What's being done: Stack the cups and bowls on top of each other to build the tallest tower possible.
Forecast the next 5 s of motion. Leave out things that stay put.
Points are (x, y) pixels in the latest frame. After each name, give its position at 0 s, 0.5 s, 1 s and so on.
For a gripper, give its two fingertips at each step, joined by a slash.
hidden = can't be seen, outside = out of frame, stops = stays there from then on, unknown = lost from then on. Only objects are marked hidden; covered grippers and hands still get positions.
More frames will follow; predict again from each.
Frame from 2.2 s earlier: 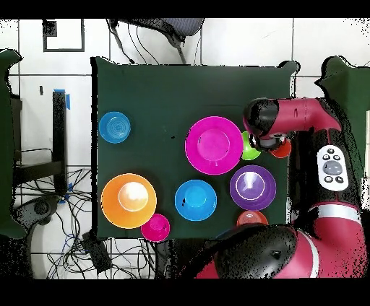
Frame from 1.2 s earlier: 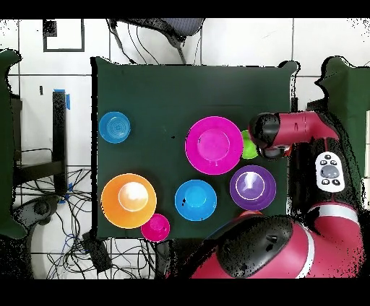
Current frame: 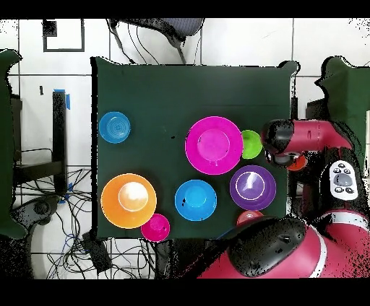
small red cup: (295, 160) (293, 162) (295, 157) (299, 148) (291, 143) (274, 140) (259, 136) (244, 129) (223, 128) (208, 131) (205, 132)
gripper: (284, 162)/(284, 162) (281, 163)/(281, 163) (283, 160)/(283, 160) (288, 148)/(288, 148) (279, 143)/(279, 143) (259, 144)/(259, 144) (248, 137)/(248, 137) (233, 130)/(233, 130) (211, 129)/(211, 129) (195, 132)/(195, 132) (196, 132)/(196, 132)

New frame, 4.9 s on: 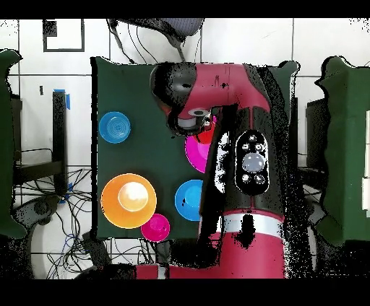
small red cup: (205, 132) (205, 134) (206, 141) (209, 145) (212, 144) (214, 143) (214, 144) (215, 152) stops
gripper: (196, 132)/(196, 132) (196, 135)/(196, 135) (197, 142)/(197, 142) (198, 147)/(198, 147) (204, 144)/(204, 144) (205, 143)/(205, 143) (205, 144)/(205, 144) (205, 153)/(205, 153) stops

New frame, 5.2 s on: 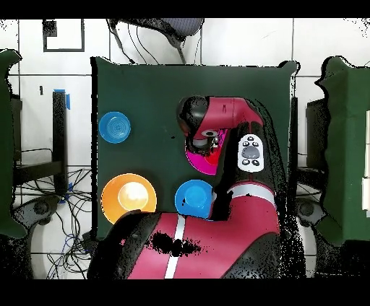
gripper: (206, 155)/(206, 155) (207, 155)/(207, 155) (206, 158)/(212, 158) (203, 159)/(214, 159) (203, 160)/(214, 160) (203, 160)/(215, 160) (205, 156)/(216, 156) (206, 154)/(217, 154) (202, 151)/(214, 152) (195, 150)/(207, 151) (185, 147)/(197, 150)

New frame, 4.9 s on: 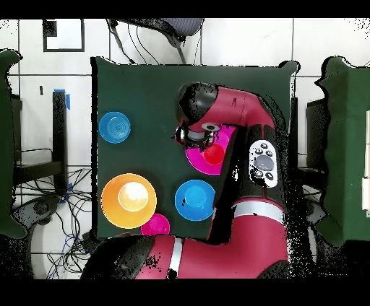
gripper: (188, 148)/(200, 150) (174, 145)/(186, 148) (157, 147)/(169, 151) (154, 159)/(165, 163) (150, 168)/(162, 172) (146, 175)/(157, 178) (144, 179)/(153, 183) (142, 184)/(151, 188) (146, 181)/(154, 185) (149, 176)/(157, 181) (146, 169)/(153, 174)

